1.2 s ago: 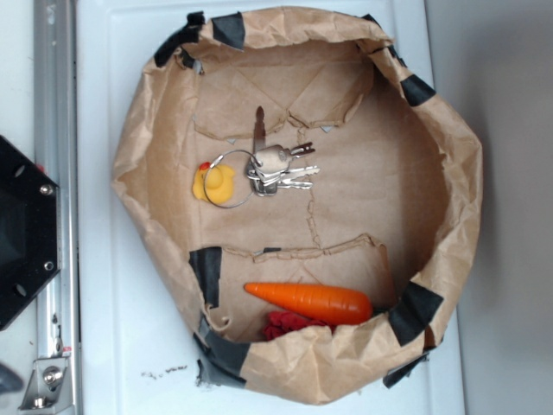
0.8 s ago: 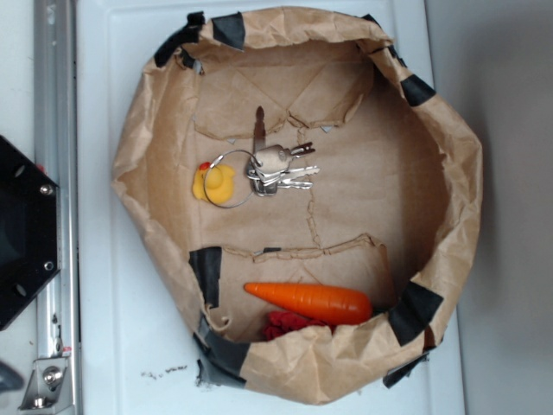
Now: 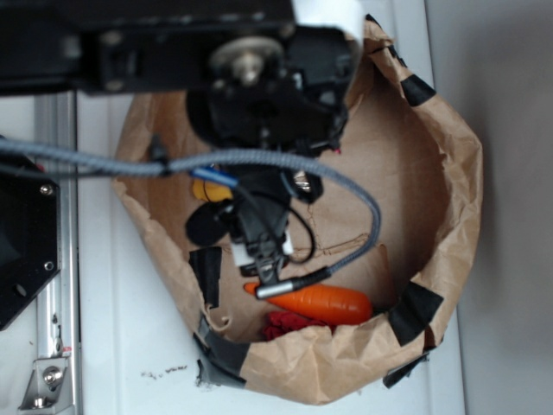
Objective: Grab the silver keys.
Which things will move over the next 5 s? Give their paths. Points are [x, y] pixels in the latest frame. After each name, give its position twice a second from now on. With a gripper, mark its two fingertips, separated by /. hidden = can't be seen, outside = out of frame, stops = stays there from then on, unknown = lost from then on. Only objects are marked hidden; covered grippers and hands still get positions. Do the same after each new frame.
yellow rubber duck: [213, 182] [213, 182] [213, 182] [213, 182] [213, 182] [213, 182] [213, 182] [213, 182] [209, 178] [199, 167] [198, 160]
robot's right gripper: [229, 161]/[250, 256] [247, 138]/[267, 217] [227, 96]/[250, 174] [226, 94]/[248, 172] [229, 98]/[250, 174] [238, 114]/[258, 184] [250, 116]/[269, 186] [230, 135]/[241, 206] [227, 144]/[236, 203] [231, 157]/[235, 182] [232, 155]/[236, 175]

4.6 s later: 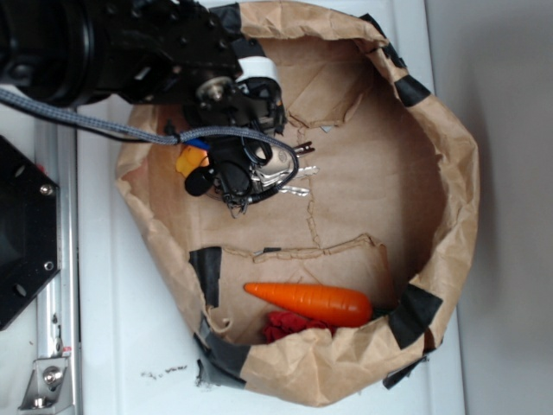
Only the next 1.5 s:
robot's right gripper: [231, 157]/[236, 180] [232, 155]/[237, 174] [245, 143]/[253, 163] [274, 92]/[287, 114]

